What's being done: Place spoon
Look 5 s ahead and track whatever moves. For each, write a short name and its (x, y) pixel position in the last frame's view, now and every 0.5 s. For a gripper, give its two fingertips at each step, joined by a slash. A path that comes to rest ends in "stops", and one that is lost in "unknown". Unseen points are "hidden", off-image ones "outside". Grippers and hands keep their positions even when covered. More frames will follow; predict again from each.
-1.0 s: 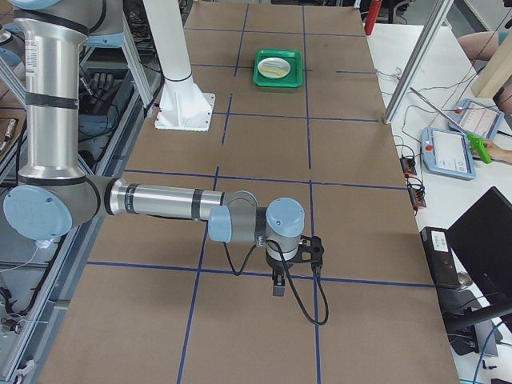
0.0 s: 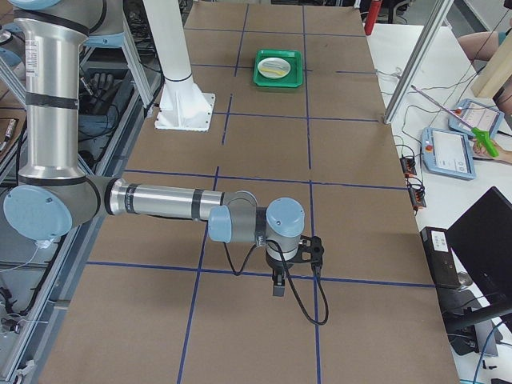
right gripper: outside (290, 21)/(290, 19) (283, 42)/(283, 40) (277, 61)/(277, 58) (275, 66)/(275, 64) (274, 72)/(274, 70) (274, 72)/(274, 70) (274, 71)/(274, 69) (277, 74)/(277, 72) (280, 77)/(280, 76) (282, 79)/(282, 78)

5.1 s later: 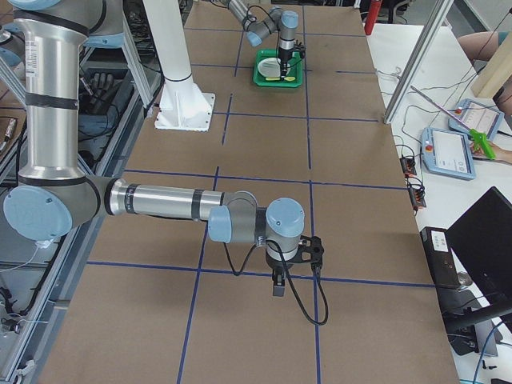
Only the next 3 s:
right gripper: (282, 80)/(282, 78) (290, 62)/(290, 60) (298, 44)/(298, 41) (305, 28)/(305, 26) outside outside outside

